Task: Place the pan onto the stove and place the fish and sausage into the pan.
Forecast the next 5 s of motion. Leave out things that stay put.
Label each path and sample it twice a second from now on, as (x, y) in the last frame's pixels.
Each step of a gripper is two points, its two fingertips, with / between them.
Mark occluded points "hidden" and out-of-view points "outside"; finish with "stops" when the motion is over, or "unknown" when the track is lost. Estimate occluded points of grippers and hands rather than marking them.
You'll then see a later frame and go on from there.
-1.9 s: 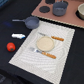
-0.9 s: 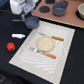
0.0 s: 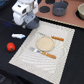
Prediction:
gray pan with long handle: (31, 22) (31, 22) (31, 22) (31, 22) (31, 22) (31, 22) (33, 22) (37, 13) (40, 8) (42, 5) (44, 2)
white robot gripper: (24, 28)/(32, 21) (26, 29)/(33, 23) (26, 30)/(33, 23) (26, 31)/(33, 24) (27, 30)/(32, 25) (28, 29)/(30, 27) (30, 27)/(31, 26) (32, 18)/(34, 17) (35, 13)/(37, 12) (38, 10)/(40, 9) (41, 7)/(43, 6)

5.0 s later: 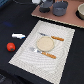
gray pan with long handle: (44, 2) (44, 4) (44, 6) stops
white robot gripper: (41, 7)/(43, 6) (42, 9)/(43, 8) (41, 11)/(44, 9) (40, 11)/(46, 6) (37, 7)/(44, 2) (31, 13)/(39, 7) (24, 22)/(34, 15) (17, 31)/(27, 24) (16, 36)/(23, 27) (18, 39)/(22, 30) (19, 40)/(21, 32)

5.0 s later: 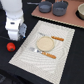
white and blue toy fish: (19, 36) (18, 36) (18, 37) (19, 35) (21, 27) (26, 13) (32, 4) (37, 0) (42, 0) (46, 1) (45, 5)
white robot gripper: (19, 40)/(21, 32) (19, 41)/(21, 33) (19, 39)/(20, 35) (19, 37)/(20, 34) (21, 30)/(22, 26) (26, 16)/(27, 12) (32, 7)/(34, 3) (37, 2)/(39, 0) (42, 2)/(43, 0) (46, 3)/(46, 0) (45, 4)/(47, 0)

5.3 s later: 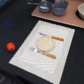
red toy tomato: (11, 47) (11, 47) (11, 47) (11, 47) (11, 47) (11, 47) (11, 47) (11, 47) (11, 47) (10, 47) (14, 41)
white robot gripper: (45, 5)/(47, 0) (41, 10)/(46, 4) (37, 15)/(44, 9) (33, 20)/(42, 13) (24, 28)/(35, 22) (14, 36)/(27, 31) (7, 44)/(22, 39) (4, 49)/(19, 44) (3, 51)/(17, 47) (4, 51)/(15, 47) (10, 44)/(19, 41)

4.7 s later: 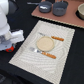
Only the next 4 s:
red toy tomato: (9, 48) (18, 36) (26, 25) (32, 16) (37, 10) (42, 4) (45, 0) (45, 1) (44, 3)
white robot gripper: (5, 50)/(14, 48) (13, 39)/(22, 36) (21, 28)/(30, 24) (28, 19)/(36, 15) (33, 13)/(40, 9) (38, 6)/(45, 3) (41, 3)/(47, 0) (41, 4)/(47, 1) (41, 4)/(48, 1)

